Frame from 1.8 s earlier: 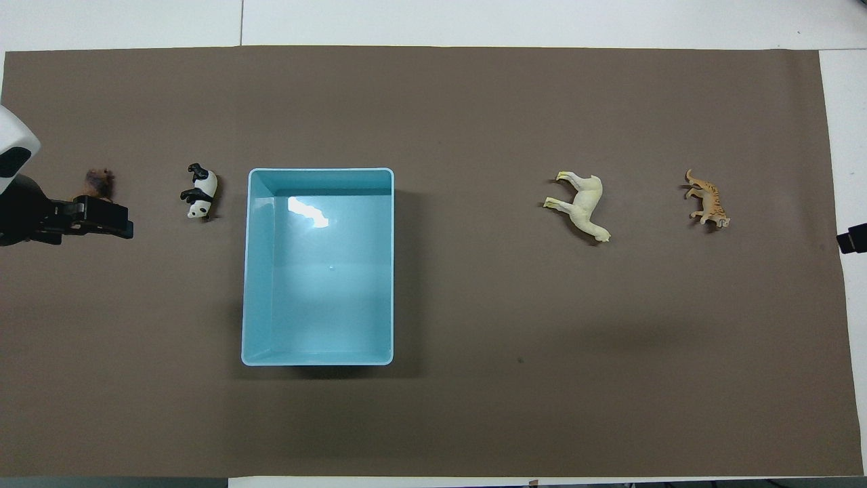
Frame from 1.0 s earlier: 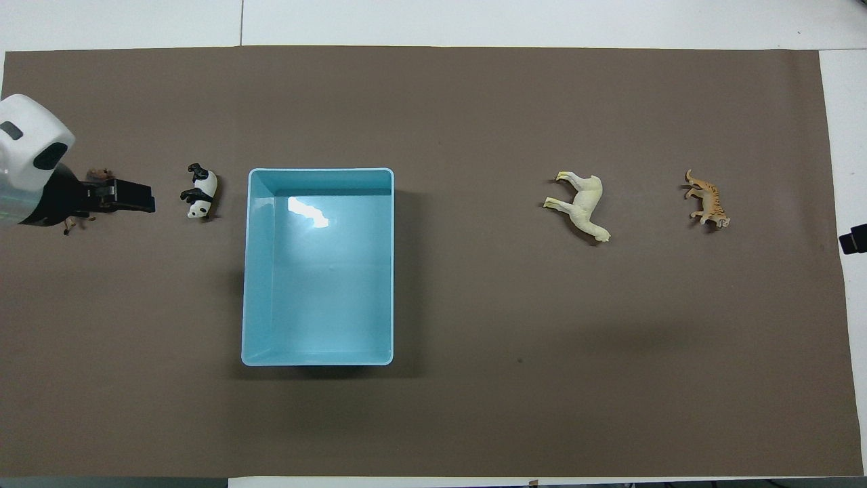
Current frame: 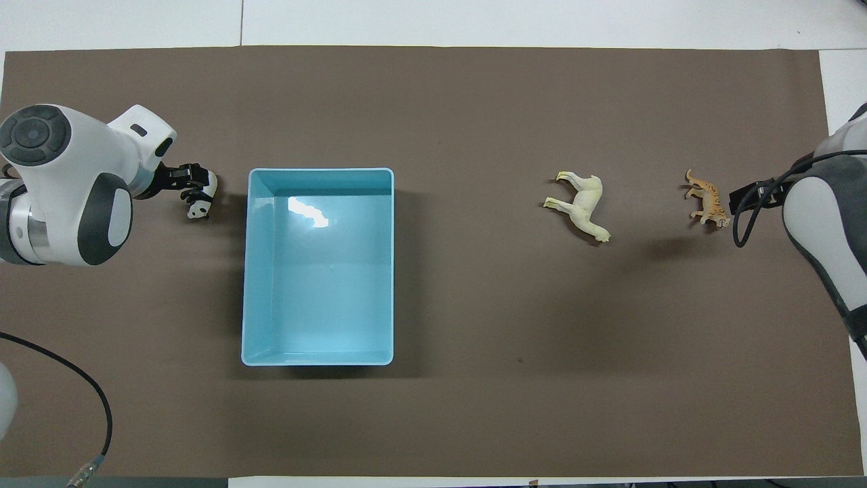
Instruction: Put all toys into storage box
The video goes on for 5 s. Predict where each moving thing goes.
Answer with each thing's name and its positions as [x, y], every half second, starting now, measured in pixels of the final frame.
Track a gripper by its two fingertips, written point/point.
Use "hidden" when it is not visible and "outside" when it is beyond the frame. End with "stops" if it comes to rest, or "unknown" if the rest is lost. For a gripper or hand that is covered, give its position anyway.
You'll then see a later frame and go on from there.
black and white toy panda: [201, 191] [201, 191] [201, 191] [201, 191] [202, 193] [202, 194] [184, 179] [217, 179] [315, 211] [354, 224] [354, 224]
orange toy tiger: [707, 202] [707, 202] [707, 202] [706, 201] [704, 196] [728, 182] [760, 169] [767, 166] [769, 166] [721, 167] [593, 187]
robot's left gripper: [196, 182]/[145, 189] [206, 177]/[156, 184] [215, 179]/[166, 185] [220, 181]/[172, 188] [218, 183]/[179, 189] [212, 183]/[187, 188] [195, 167]/[167, 172] [222, 158]/[192, 164] [321, 195]/[277, 205] [269, 173]/[212, 185] [147, 159]/[89, 160]
robot's right gripper: [789, 201]/[733, 207] [756, 200]/[705, 207] [739, 196]/[692, 207] [732, 198]/[689, 210] [707, 200]/[692, 202] [731, 185]/[714, 187] [778, 174]/[759, 176] [780, 172]/[759, 175] [781, 172]/[761, 174] [734, 172]/[713, 172] [527, 214]/[505, 209]

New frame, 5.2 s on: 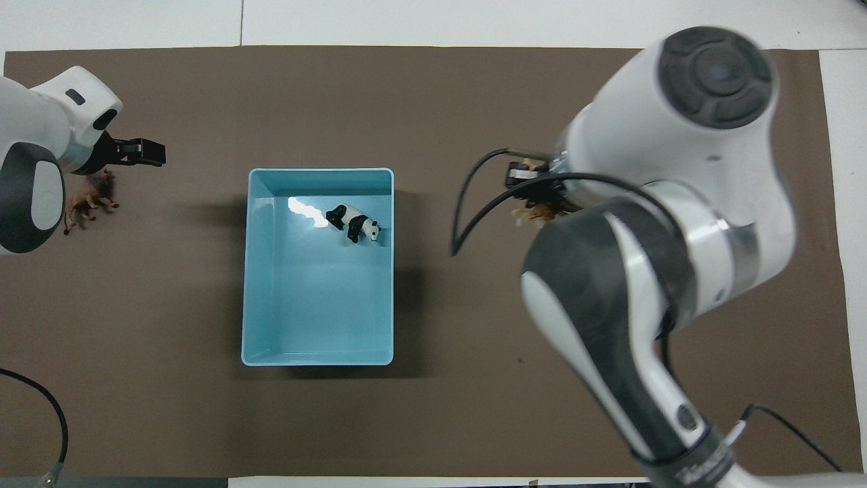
orange toy tiger: [539, 197] hidden hidden [339, 287] stops
brown toy lion: [91, 198] [91, 198] [91, 198] [91, 198] [92, 198] [96, 198] [96, 198] [97, 197] [99, 195] [94, 154] [220, 159]
cream toy horse: hidden [581, 206] [581, 206] [581, 206] [581, 206] [581, 206] [581, 206] [580, 206] [578, 207] [613, 181] [622, 179]
robot's left gripper: [135, 161]/[79, 161] [104, 165]/[51, 162] [102, 180]/[55, 165] [100, 211]/[59, 189] [106, 218]/[67, 195] [108, 216]/[68, 193] [109, 210]/[69, 187] [111, 209]/[80, 192] [97, 199]/[81, 193] [96, 154]/[77, 153] [230, 158]/[210, 165]
robot's right gripper: [439, 250]/[417, 244] [341, 282]/[323, 277] [359, 288]/[319, 272] [474, 221]/[419, 194] [623, 162]/[571, 137] [618, 192]/[569, 177] [612, 196]/[566, 183] [603, 202]/[562, 193] [594, 199]/[571, 194] [631, 177]/[603, 171] [638, 176]/[609, 169]

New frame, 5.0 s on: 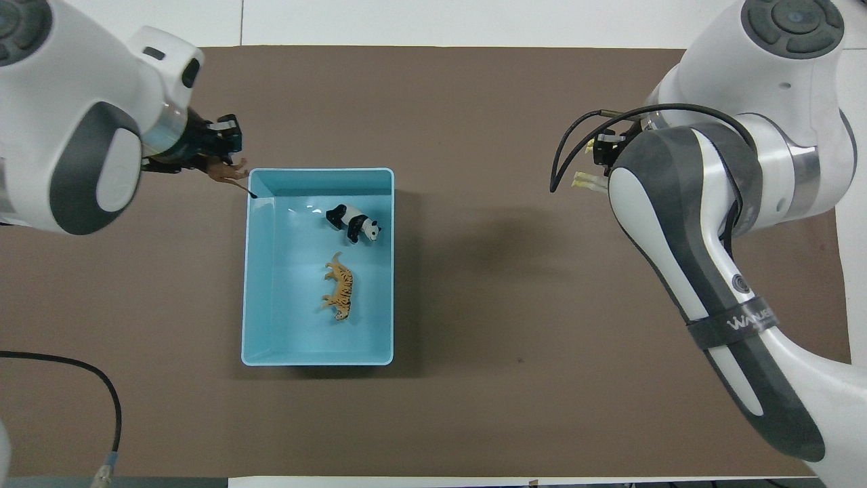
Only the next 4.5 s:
orange toy tiger: [339, 287] [333, 296] [331, 300] hidden hidden hidden [324, 320] stops
brown toy lion: [217, 157] [304, 227] [343, 258] hidden hidden hidden [340, 247] stops
cream toy horse: [622, 179] [622, 179] [599, 175] hidden hidden hidden [341, 294] stops
robot's left gripper: [224, 156]/[204, 164] [316, 225]/[286, 237] [281, 200]/[225, 221] [108, 182]/[41, 188] [80, 229]/[4, 235] [87, 227]/[12, 233] [87, 224]/[12, 230] [90, 224]/[16, 229] [99, 223]/[27, 228] [98, 224]/[27, 228]
robot's right gripper: [638, 176]/[609, 169] [638, 176]/[609, 169] [622, 175]/[593, 169] [405, 218]/[374, 207] [332, 262]/[305, 255] [361, 257]/[307, 234] [563, 158]/[500, 136] [764, 127]/[701, 127] [859, 178]/[787, 177] outside/[828, 245]

